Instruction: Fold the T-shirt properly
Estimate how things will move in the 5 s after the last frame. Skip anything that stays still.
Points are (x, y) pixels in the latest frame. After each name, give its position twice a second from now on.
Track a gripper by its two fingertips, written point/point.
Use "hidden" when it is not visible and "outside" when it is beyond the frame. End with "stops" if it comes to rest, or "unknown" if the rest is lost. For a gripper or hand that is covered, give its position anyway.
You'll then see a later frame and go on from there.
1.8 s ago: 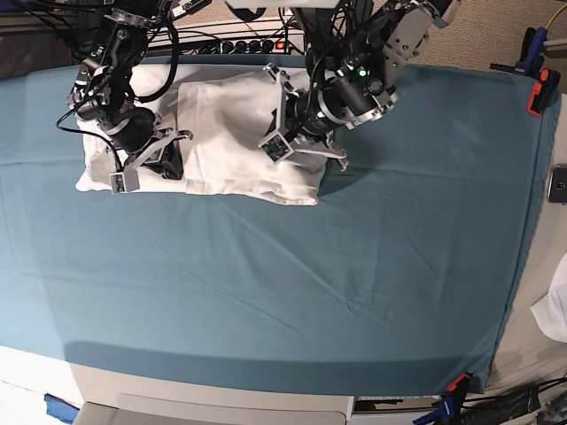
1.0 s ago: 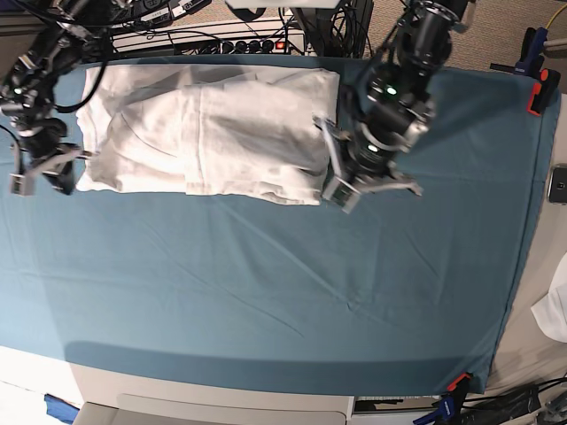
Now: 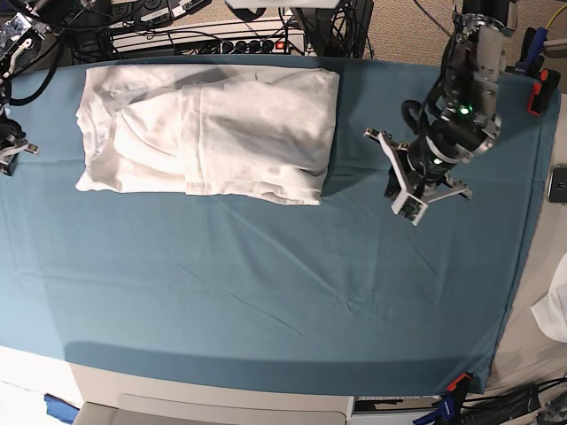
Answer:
white T-shirt: (211, 132) (211, 132) (211, 132) (213, 132) (214, 132) (214, 132) (214, 132) (219, 132) (242, 132) (263, 133) (268, 135)
robot's left gripper: (392, 200)/(392, 200) (477, 207)/(476, 207) (534, 210)/(533, 210) (534, 210)/(533, 209) (534, 209)/(533, 209) (534, 210)/(533, 210) (538, 211)/(537, 211) (535, 184)/(535, 184) (505, 152)/(504, 152) stops
robot's right gripper: (20, 165)/(10, 161) (65, 155)/(52, 150) (73, 149)/(57, 143) (113, 149)/(99, 142) (124, 144)/(111, 139) (121, 140)/(113, 137) (121, 139)/(120, 138) (126, 145)/(124, 146) (182, 136)/(179, 137) (255, 138)/(252, 140) (283, 143)/(280, 145)

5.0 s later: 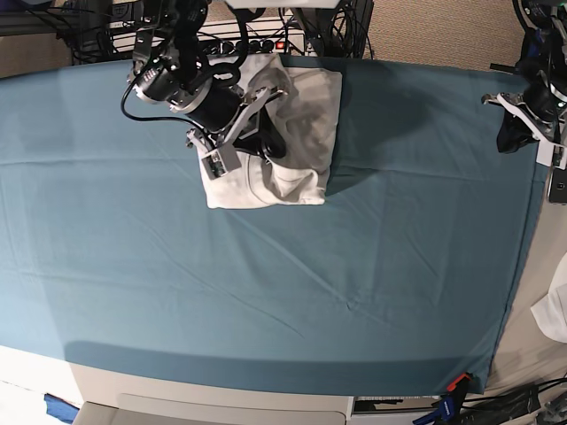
robot's left gripper: (505, 152)/(504, 152) (505, 152)/(504, 152) (504, 153)/(503, 153) (504, 153)/(503, 153) (503, 158)/(503, 158) (484, 156)/(483, 156) (423, 150)/(423, 149) (320, 117)/(320, 116) (253, 84)/(253, 84) (272, 106)/(271, 106) (303, 108)/(303, 107)
robot's right gripper: (283, 143)/(280, 145) (291, 139)/(270, 150) (305, 133)/(285, 145) (318, 136)/(299, 146) (325, 135)/(307, 148) (305, 132)/(284, 150) (196, 176)/(172, 184) (174, 188)/(173, 189) (194, 180)/(193, 180) (222, 182)/(222, 182) (238, 190)/(237, 190)

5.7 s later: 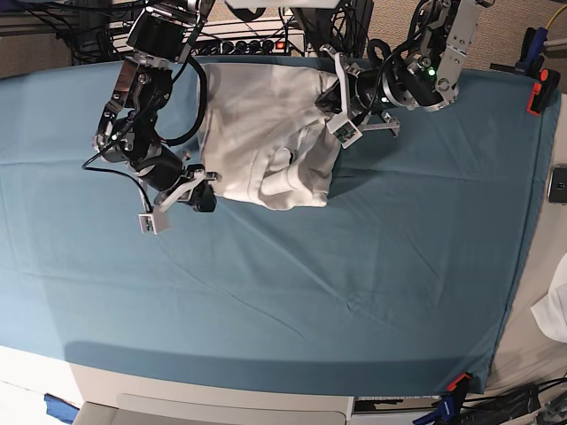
robot's left gripper: (325, 109)/(324, 109) (328, 111)/(327, 111) (406, 147)/(383, 137) (394, 113)/(373, 103) (388, 110)/(367, 100) (352, 91)/(331, 79) (355, 93)/(334, 81) (356, 94)/(335, 82) (356, 96)/(335, 84) (340, 88)/(320, 76) (326, 94)/(323, 91)
robot's right gripper: (214, 199)/(214, 199) (167, 219)/(167, 219) (167, 217)/(152, 216) (196, 205)/(186, 204) (228, 199)/(218, 200) (229, 195)/(217, 196) (222, 197)/(208, 198) (206, 198)/(192, 199) (221, 191)/(209, 193) (230, 190)/(224, 190) (230, 189)/(228, 190)

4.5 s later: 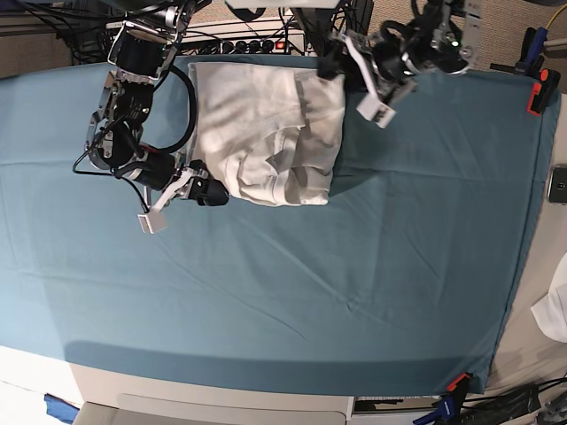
white T-shirt: (267, 133) (268, 131) (272, 130) (276, 133) (278, 137) (271, 147) stops
robot's left gripper: (340, 88)/(320, 76) (326, 94)/(323, 91) (339, 117)/(336, 115) (343, 146)/(340, 144) (335, 193)/(331, 191) (313, 218)/(310, 216) (322, 225)/(303, 217) (383, 242)/(365, 232) (448, 191)/(429, 181) (483, 68)/(461, 60) outside
robot's right gripper: (230, 190)/(224, 190) (230, 189)/(228, 190) (231, 173)/(229, 173) (229, 139)/(227, 140) (233, 117)/(231, 117) (238, 99)/(236, 99) (234, 108)/(221, 112) (121, 135)/(107, 135) (110, 88)/(97, 87) (116, 48)/(103, 48) outside

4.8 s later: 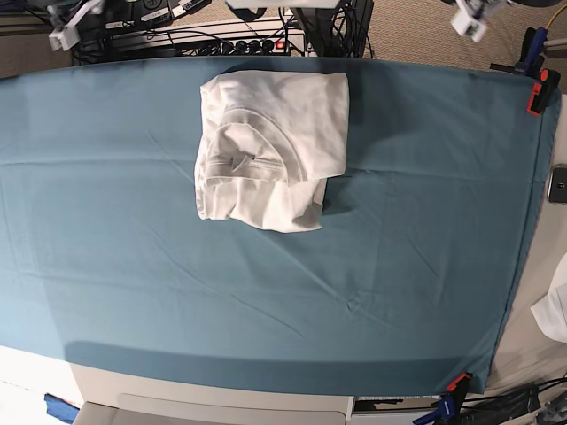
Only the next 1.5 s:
robot's left gripper: outside outside outside (400, 16)/(394, 15)
robot's right gripper: outside outside outside (187, 18)/(185, 18)

